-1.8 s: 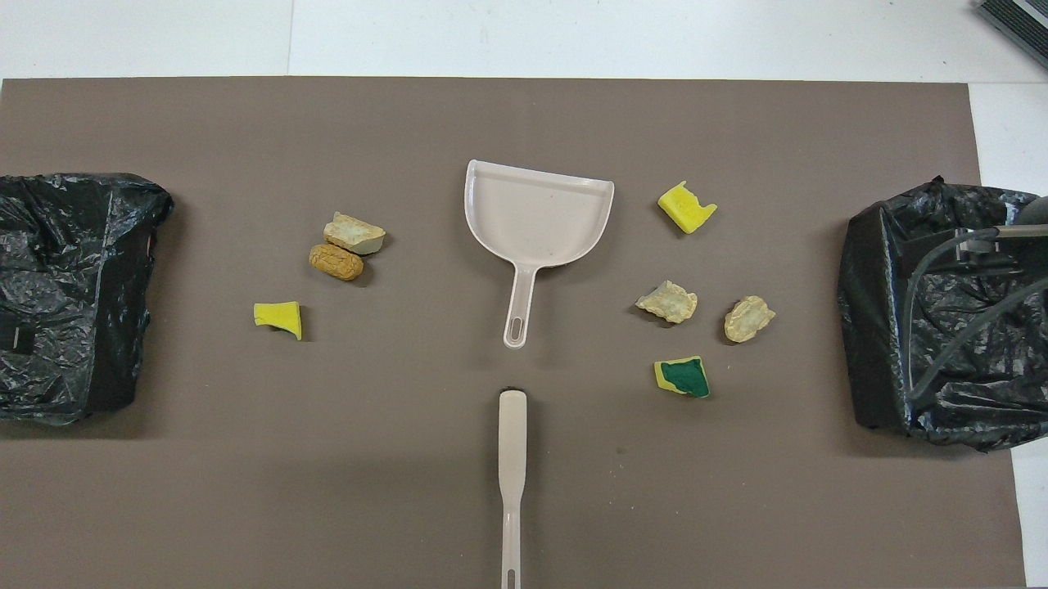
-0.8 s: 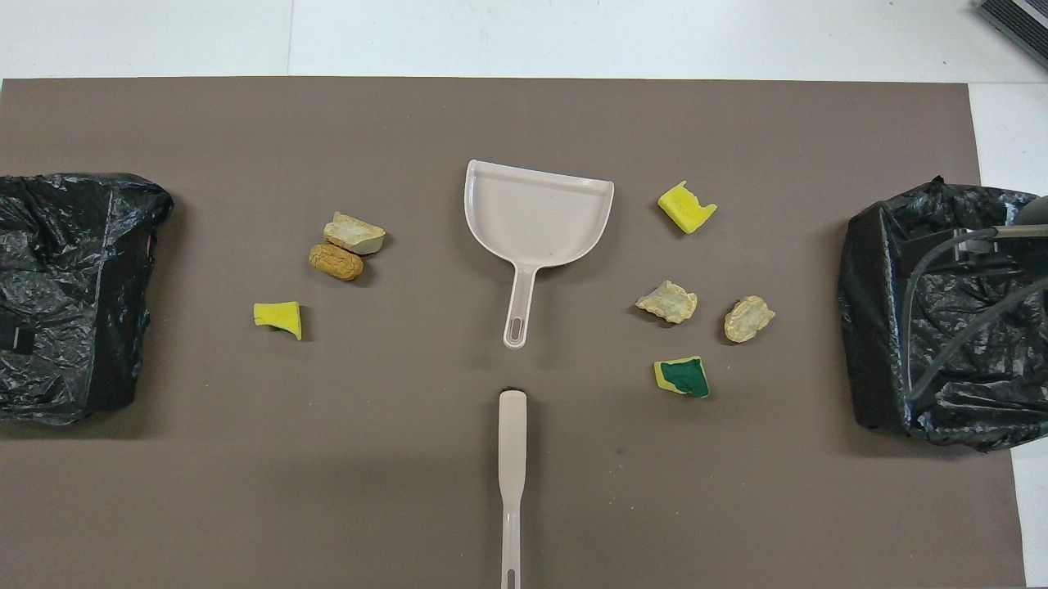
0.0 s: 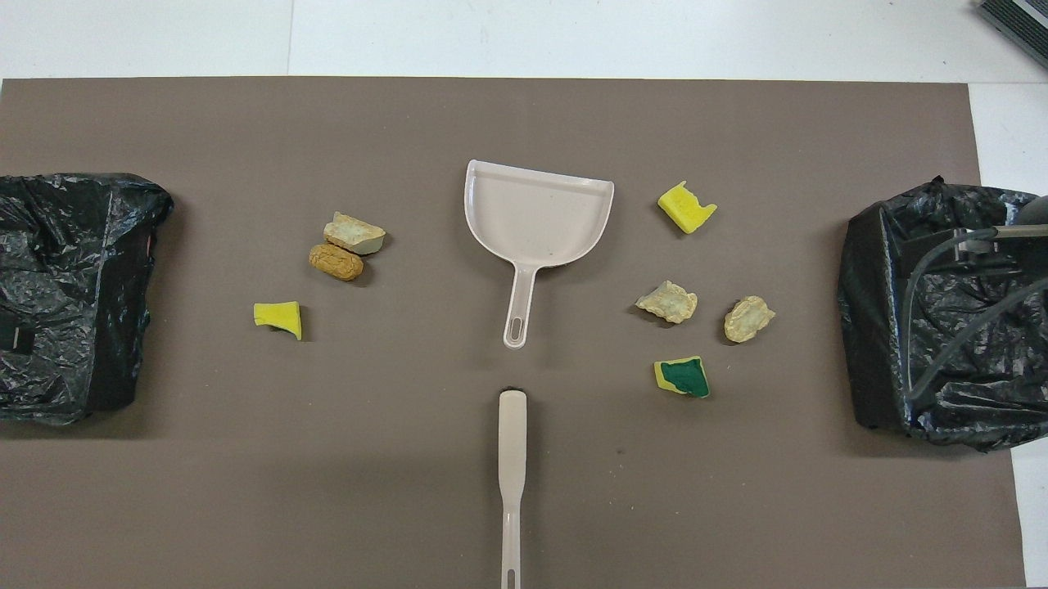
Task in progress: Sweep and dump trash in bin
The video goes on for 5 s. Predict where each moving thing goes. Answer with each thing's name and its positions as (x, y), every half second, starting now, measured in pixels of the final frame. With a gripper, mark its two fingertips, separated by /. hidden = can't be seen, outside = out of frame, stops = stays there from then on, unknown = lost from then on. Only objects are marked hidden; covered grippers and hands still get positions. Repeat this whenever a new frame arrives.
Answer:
robot's right gripper: (992, 268)/(903, 266) (992, 268)/(903, 266) (992, 268)/(903, 266) (992, 268)/(903, 266) (992, 268)/(903, 266) (992, 268)/(903, 266) (992, 268)/(903, 266) (993, 268)/(904, 266) (1011, 270)/(921, 266) (915, 267)/(831, 269) (812, 231)/(737, 228)

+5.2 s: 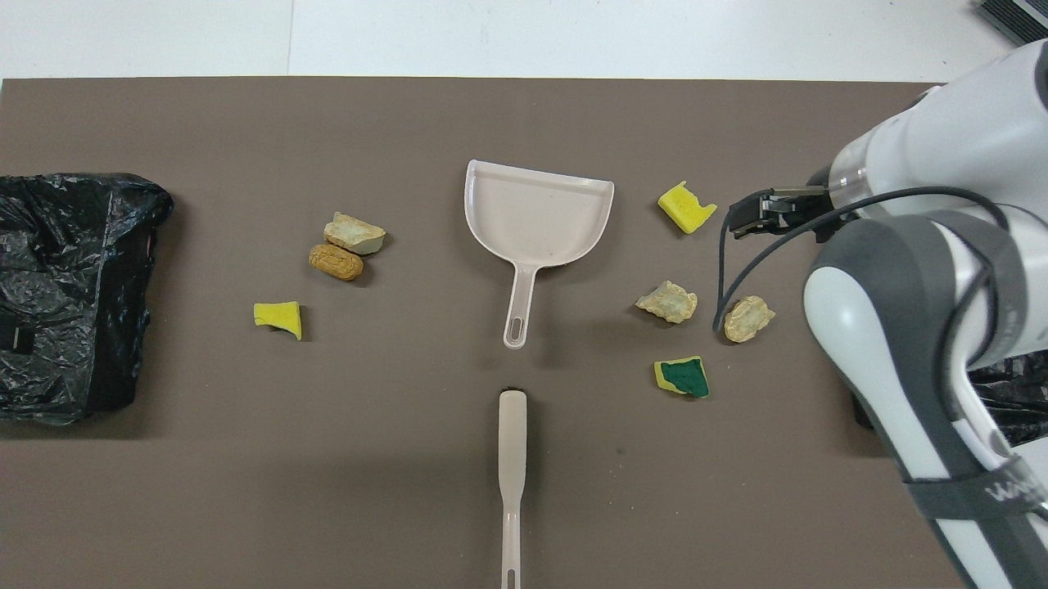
beige dustpan: (535, 229) (535, 229) (535, 229) (535, 229) (535, 229) (530, 227) (540, 223) (602, 206) (622, 236) (616, 266) (614, 276)
robot's left gripper: (20, 342)/outside (20, 342)/outside (20, 342)/outside (20, 342)/outside (24, 350)/outside (38, 368)/outside (54, 377)/outside (210, 458)/(120, 444) (408, 495)/(328, 482) (520, 500)/(452, 490) (540, 531)/(477, 520)
robot's right gripper: (758, 226)/(687, 219) (646, 240)/(581, 225) (545, 268)/(485, 251) (548, 284)/(491, 270) (537, 294)/(498, 285) (527, 300)/(503, 296) (555, 293)/(535, 294) (661, 272)/(641, 281) (706, 273)/(694, 289) (712, 270)/(708, 290) (705, 278)/(702, 298)

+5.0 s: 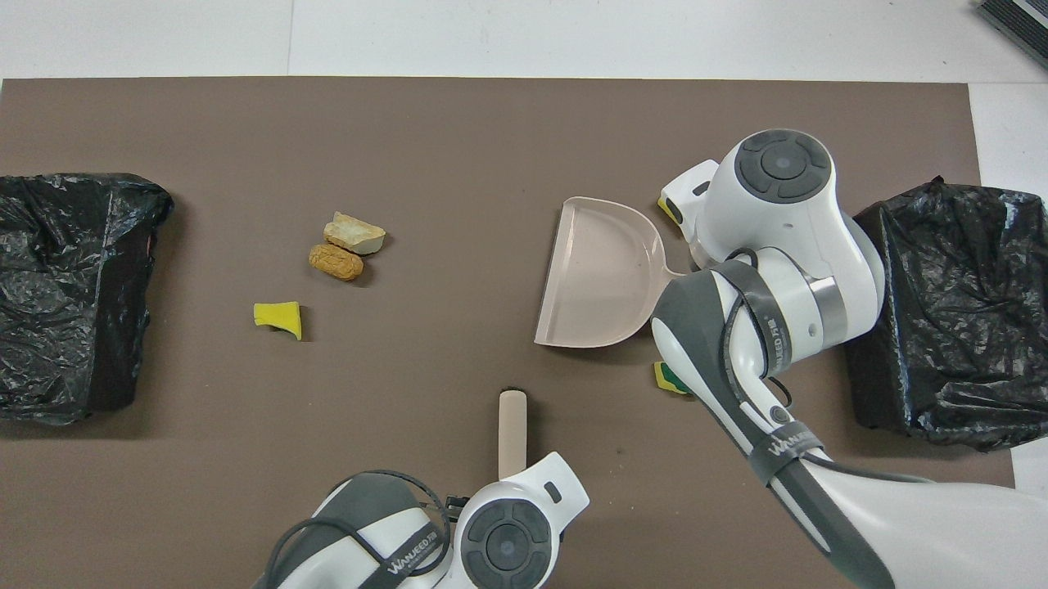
beige dustpan: (614, 276) (619, 282) (621, 285) (621, 285) (607, 289) (582, 296) (573, 299) (568, 303) (566, 304) (561, 306) (554, 309)
beige hand brush: (513, 481) (513, 481) (513, 481) (506, 477) (391, 432) (237, 374) (192, 338) (233, 327) (304, 315) (357, 313) (417, 334)
yellow sponge piece: (280, 317) (280, 317) (280, 317) (280, 317) (280, 317) (280, 317) (280, 317) (280, 317) (342, 320) (381, 332) (416, 360)
brown oval nugget: (336, 262) (336, 262) (336, 262) (336, 262) (336, 262) (336, 262) (336, 262) (336, 262) (354, 264) (399, 270) (457, 293)
beige stone-like chunk: (354, 234) (354, 234) (354, 234) (354, 234) (354, 234) (354, 234) (354, 234) (354, 234) (368, 231) (403, 223) (432, 219)
robot's left gripper: (541, 533)/(477, 522) (545, 548)/(482, 540) (534, 540)/(487, 535) (513, 531)/(496, 529) (423, 496)/(404, 498) (253, 425)/(232, 432) (188, 366)/(168, 371) (246, 375)/(227, 377) (323, 354)/(307, 355) (396, 362)/(379, 361) (423, 385)/(405, 384)
robot's right gripper: (705, 278)/(702, 298) (710, 281)/(708, 300) (710, 283)/(708, 302) (710, 283)/(708, 303) (703, 282)/(700, 301) (666, 286)/(666, 306) (653, 288)/(653, 308) (653, 290)/(653, 310) (649, 292)/(649, 312) (643, 295)/(643, 315) (640, 297)/(640, 317)

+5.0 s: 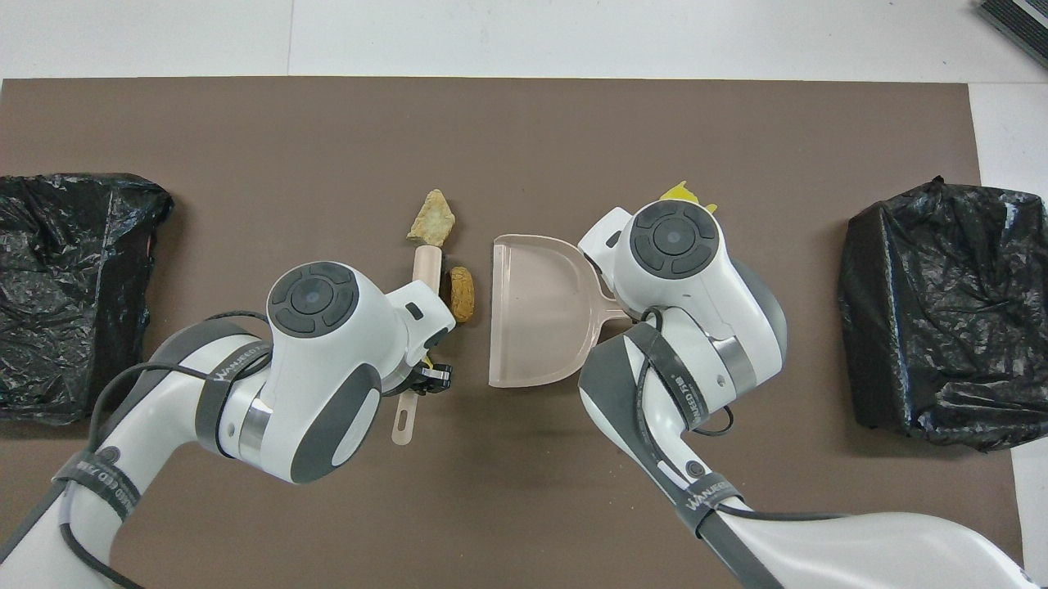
beige hand brush: (419, 335) (352, 252) (367, 249) (415, 318) (463, 354) (398, 384) (332, 395) (380, 403) (428, 385) (466, 365) (460, 341)
yellow sponge piece: (418, 362) (418, 362) (418, 362) (418, 362) hidden (418, 362) (418, 362) (418, 359) (434, 338) (479, 308) (506, 296)
brown oval nugget: (460, 294) (449, 293) (449, 293) (458, 294) (521, 320) (530, 326) stops
beige stone-like chunk: (432, 219) (427, 221) (427, 221) (468, 237) (483, 252) (457, 266) stops
robot's left gripper: (422, 385)/(405, 383) (351, 305)/(333, 302) (356, 299)/(340, 293) (406, 365)/(390, 359) (467, 402)/(451, 396) (394, 439)/(373, 437) (352, 436)/(333, 445) (420, 450)/(404, 460) (463, 427)/(448, 436) (500, 389)/(485, 398) (483, 415)/(464, 416)

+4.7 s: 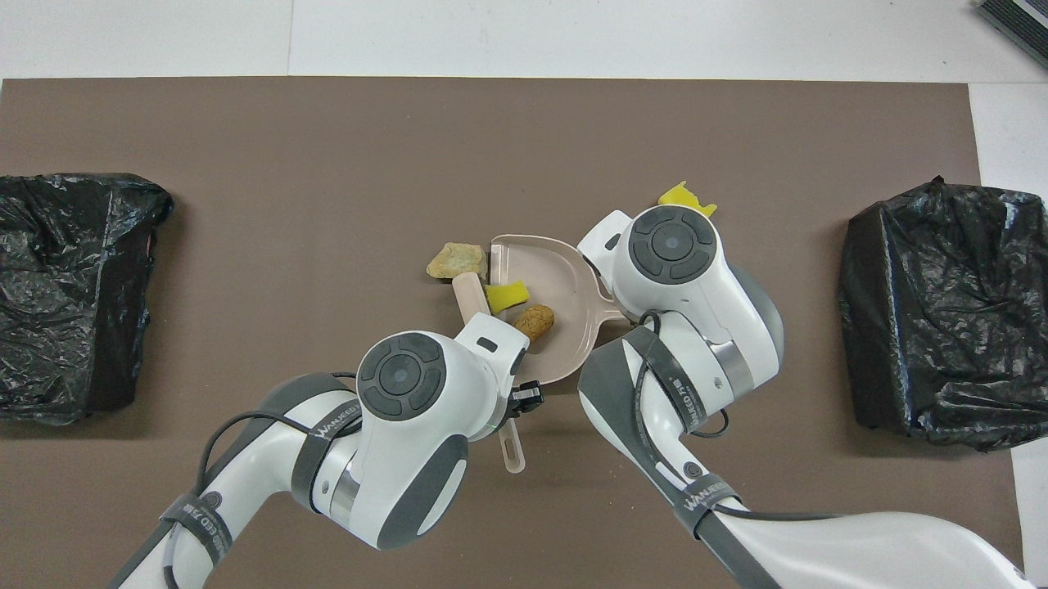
beige dustpan: (553, 309) (553, 309) (553, 309) (553, 309) (558, 308) (565, 297) (621, 272) (725, 242) (851, 239) (967, 290) (1022, 345)
beige hand brush: (488, 362) (436, 322) (383, 283) (432, 323) (469, 356) (443, 367) (429, 426) (444, 466) (471, 474) (482, 473) (485, 473)
yellow sponge piece: (506, 296) (505, 296) (504, 296) (519, 305) (544, 324) (554, 315) (608, 291) (709, 264) (834, 263) (960, 311) (1021, 356)
brown oval nugget: (530, 326) (530, 326) (530, 326) (535, 330) (560, 347) (570, 339) (628, 316) (729, 289) (854, 290) (982, 342) (1032, 393)
beige stone-like chunk: (457, 262) (458, 263) (458, 263) (493, 283) (523, 303) (527, 292) (580, 268) (680, 239) (805, 236) (926, 284) (962, 323)
robot's left gripper: (514, 408)/(498, 413) (410, 378)/(391, 376) (372, 332)/(356, 327) (417, 367)/(402, 360) (471, 410)/(454, 406) (453, 414)/(433, 412) (416, 479)/(395, 480) (463, 520)/(444, 522) (495, 523)/(478, 526) (503, 522)/(485, 525) (507, 519)/(478, 524)
robot's right gripper: (638, 298)/(638, 318) (638, 298)/(638, 318) (637, 298)/(638, 318) (637, 298)/(637, 318) (643, 299)/(642, 318) (652, 289)/(652, 309) (696, 261)/(697, 282) (830, 220)/(831, 241) (948, 224)/(948, 246) outside outside

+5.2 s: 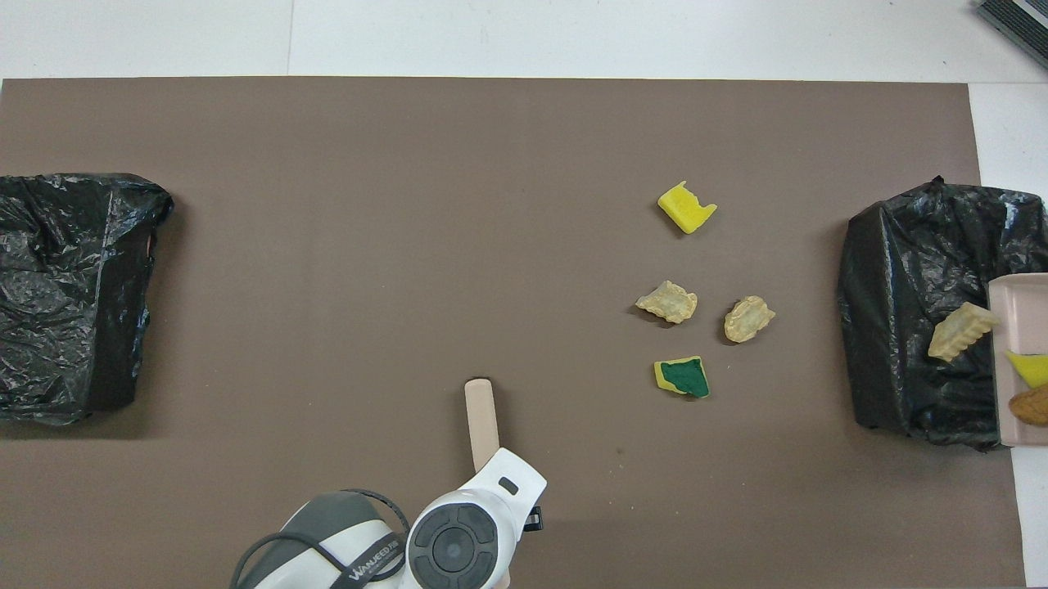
beige dustpan: (1032, 360) (1040, 319) (1017, 300) (971, 254) (862, 221) (720, 208) (600, 203) (509, 203) (490, 203) stops
yellow sponge piece: (1030, 366) (1015, 378) (1020, 384) (1022, 386) hidden (1022, 386) stops
brown oval nugget: (1035, 406) (955, 380) (941, 386) (935, 389) hidden (935, 389) stops
beige stone-like chunk: (961, 330) (982, 332) hidden (982, 332) hidden hidden (982, 332) stops
robot's left gripper: (514, 517)/(469, 523) (486, 455)/(423, 476) (411, 389)/(348, 408) (320, 366)/(255, 370) (242, 349)/(173, 350) (133, 352)/(43, 355) (50, 372)/outside (28, 369)/outside (27, 361)/outside stops
robot's right gripper: outside outside outside outside (948, 304)/(924, 317) (757, 297)/(734, 300) (609, 288)/(588, 287) (508, 287)/(488, 285) (505, 267)/(456, 263) (515, 304)/(452, 303) (532, 406)/(466, 409)

